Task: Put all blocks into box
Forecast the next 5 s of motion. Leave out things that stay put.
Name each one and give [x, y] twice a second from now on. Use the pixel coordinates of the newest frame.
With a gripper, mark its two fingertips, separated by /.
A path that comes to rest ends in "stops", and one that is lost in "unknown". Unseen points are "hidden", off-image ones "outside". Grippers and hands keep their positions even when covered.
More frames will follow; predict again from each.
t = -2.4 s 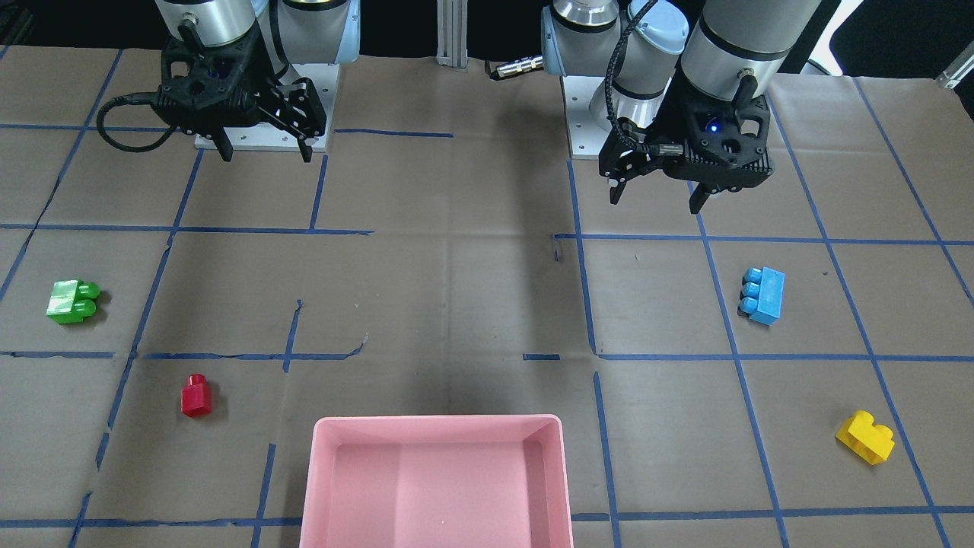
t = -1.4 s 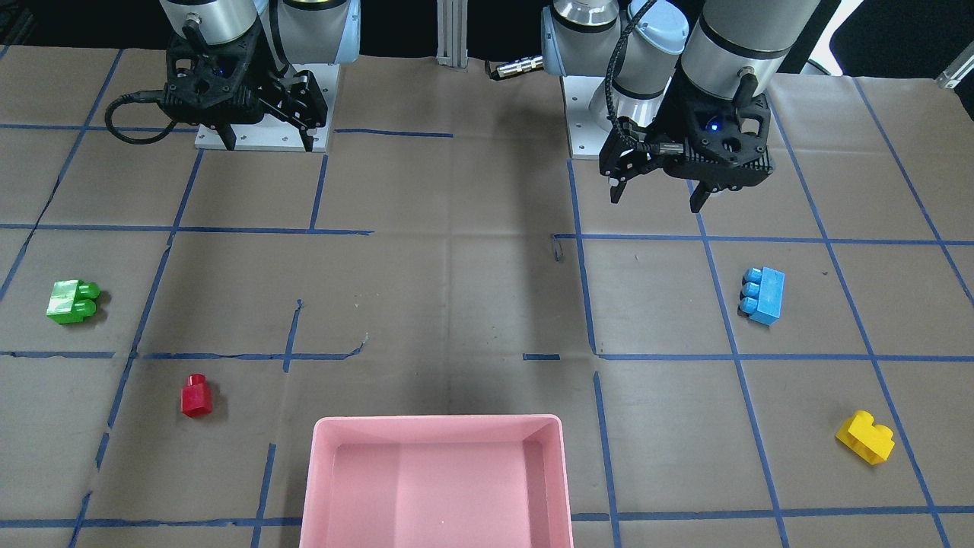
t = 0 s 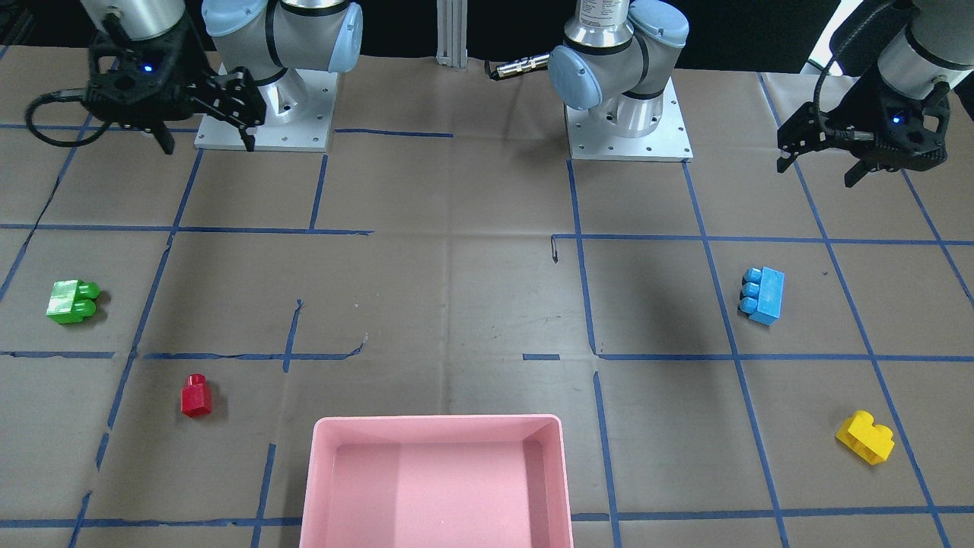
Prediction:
green block: [73, 301] [73, 301] [73, 301] [73, 301] [73, 301] [73, 301] [73, 301] [64, 297] [39, 284] [45, 289] [127, 336]
blue block: [762, 295] [762, 295] [762, 295] [762, 295] [762, 295] [762, 295] [762, 295] [764, 296] [768, 299] [789, 302] [847, 306]
robot's left gripper: [841, 185]/[778, 172] [846, 195]/[787, 179] [836, 244]/[780, 228] [833, 279]/[779, 265] [805, 296]/[754, 283] [793, 302]/[744, 288] [785, 302]/[738, 287] [781, 303]/[737, 288] [776, 303]/[743, 291] [795, 306]/[763, 295] [853, 312]/[816, 301]
robot's right gripper: [249, 150]/[175, 151] [120, 165]/[46, 166] [105, 221]/[37, 220] [103, 255]/[40, 262] [81, 269]/[19, 273] [83, 296]/[23, 300] [101, 303]/[44, 306] [104, 300]/[51, 303] [92, 289]/[55, 290] [43, 268]/outside [66, 289]/[11, 289]

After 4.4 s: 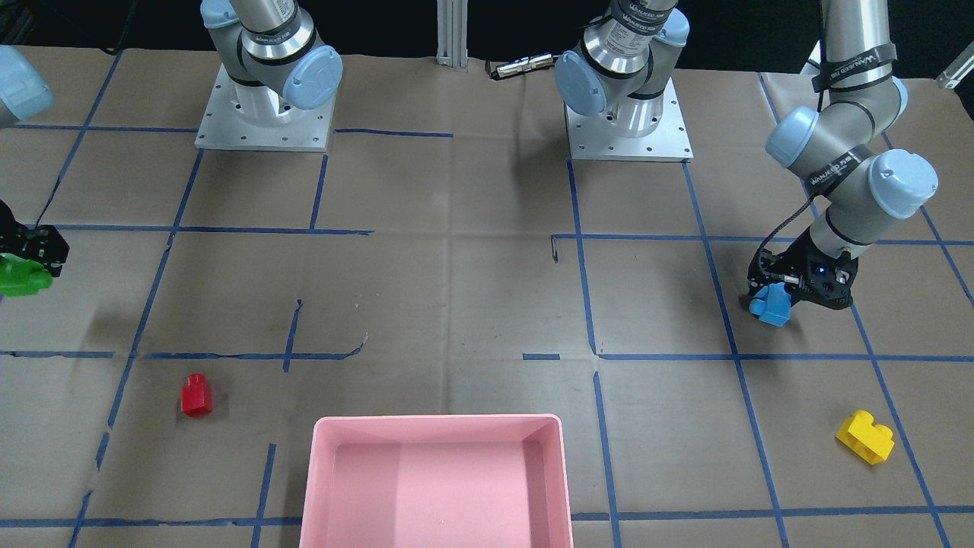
green block: [21, 276] [104, 322] [186, 369] [290, 407] [397, 444] [453, 465] stops
blue block: [772, 301] [831, 305] [889, 309] [865, 335] [832, 364] [762, 401] [652, 448] [541, 495] [506, 513] stops
robot's left gripper: [785, 304]/[753, 293] [833, 311]/[797, 301] [902, 309]/[860, 297] [906, 301]/[861, 296] [863, 334]/[819, 333] [807, 422]/[758, 423] [686, 475]/[634, 479] [550, 487]/[501, 492] [528, 523]/[482, 528] [562, 521]/[486, 530] [763, 464]/[682, 477]
robot's right gripper: [58, 274]/[16, 274] [46, 276]/outside [202, 350]/[146, 358] [428, 423]/[380, 442] [473, 437]/[417, 463] [443, 425]/[369, 455] [298, 348]/[217, 361] [256, 340]/[183, 344] [232, 368]/[165, 372] [221, 388]/[158, 392] [234, 392]/[174, 398]

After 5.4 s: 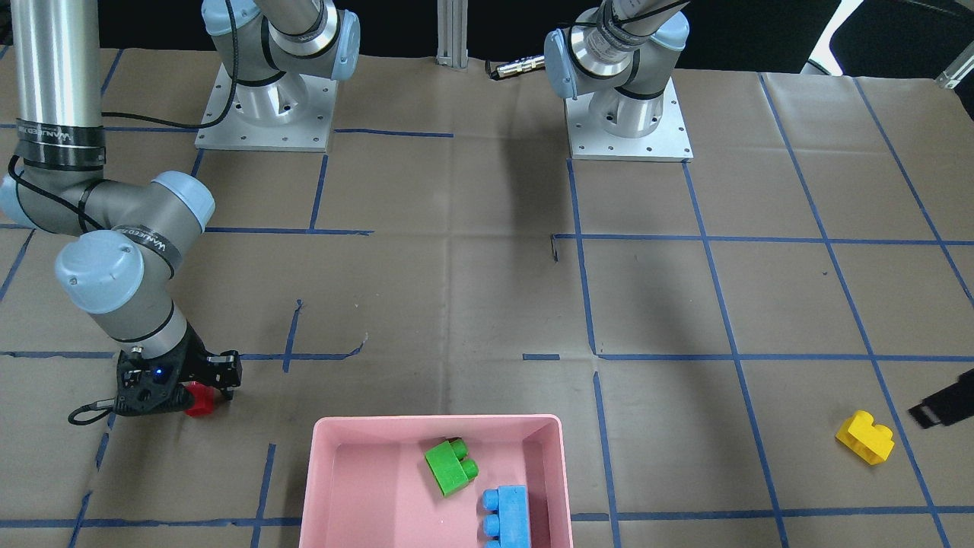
red block: [196, 396] [189, 380] [181, 365] hidden hidden hidden hidden hidden hidden hidden hidden
yellow block: [864, 437] [864, 437] [864, 437] [864, 437] [864, 437] [864, 437] [864, 437] [868, 435] [876, 432] [885, 428] [889, 428]
robot's left gripper: [969, 393]/[910, 423] outside outside [940, 387]/[936, 443] [901, 403]/[897, 457] [871, 401]/[865, 451] [868, 402]/[860, 451] [866, 407]/[860, 451] [860, 412]/[855, 446] [869, 409]/[864, 442] [918, 393]/[910, 429]
robot's right gripper: [231, 392]/[186, 397] [210, 393]/[186, 395] [189, 362]/[162, 366] [288, 379]/[260, 389] [447, 510]/[419, 527] [486, 527]/outside [489, 498]/[419, 544] [443, 451]/[369, 491] [366, 282]/[287, 306] [322, 178]/[251, 188] [293, 162]/[220, 167]

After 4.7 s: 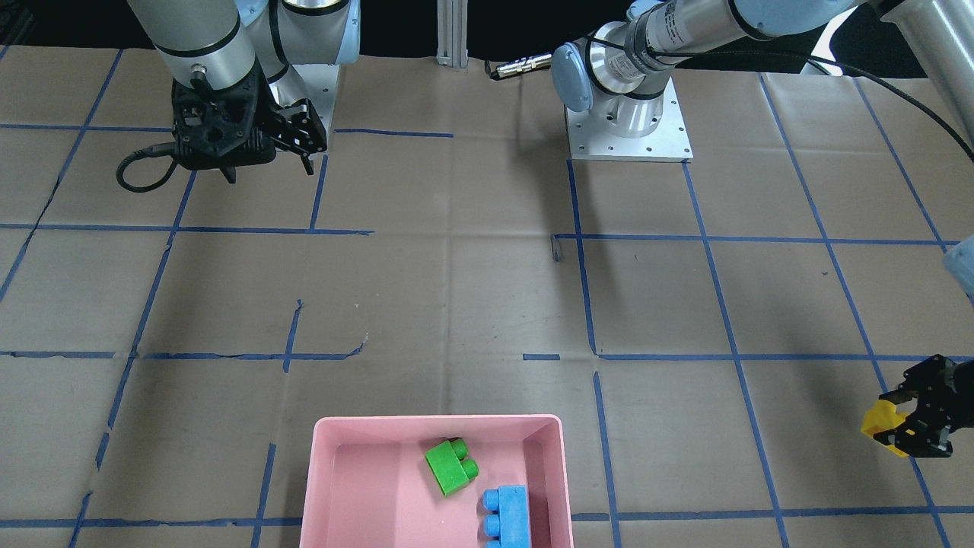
yellow block: [889, 426] [890, 429] [854, 436] [715, 475] [576, 527] hidden hidden hidden hidden hidden hidden
robot's left gripper: [885, 403]/[879, 438] [930, 391]/[917, 426] [867, 412]/[832, 435] [719, 440]/[673, 455] [591, 478]/[544, 496] [541, 514]/[497, 531] [543, 533]/outside [577, 461]/[505, 490] [694, 343]/[614, 358] [696, 248]/[618, 243] [678, 212]/[604, 205]
robot's right gripper: [309, 171]/[238, 178] [280, 154]/[206, 157] [268, 147]/[191, 150] [266, 147]/[187, 150] [268, 148]/[190, 151] [269, 149]/[192, 152] [270, 149]/[193, 152] [270, 158]/[193, 162] [278, 170]/[201, 175] stops

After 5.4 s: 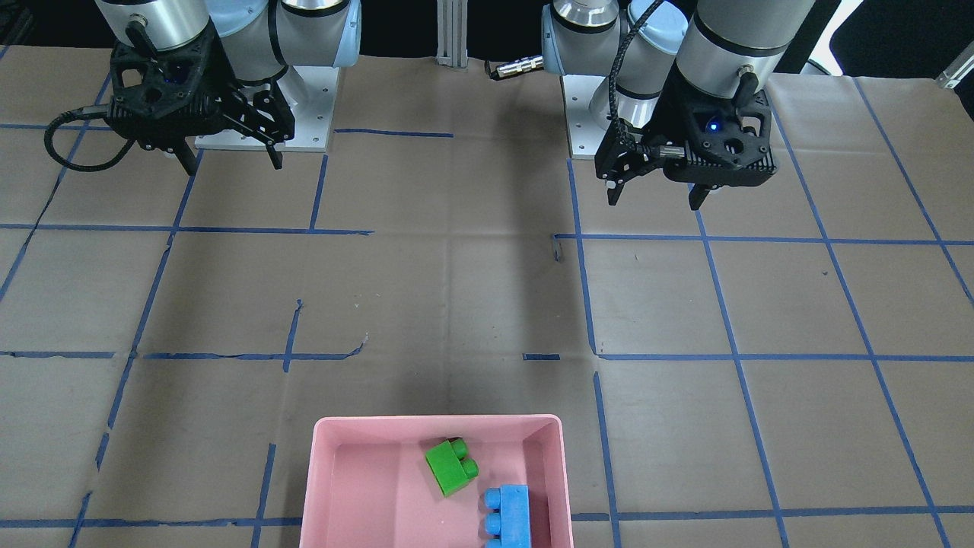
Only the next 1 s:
robot's left gripper: [686, 208]/[612, 203] [700, 207]/[626, 204] [705, 202]/[630, 200]

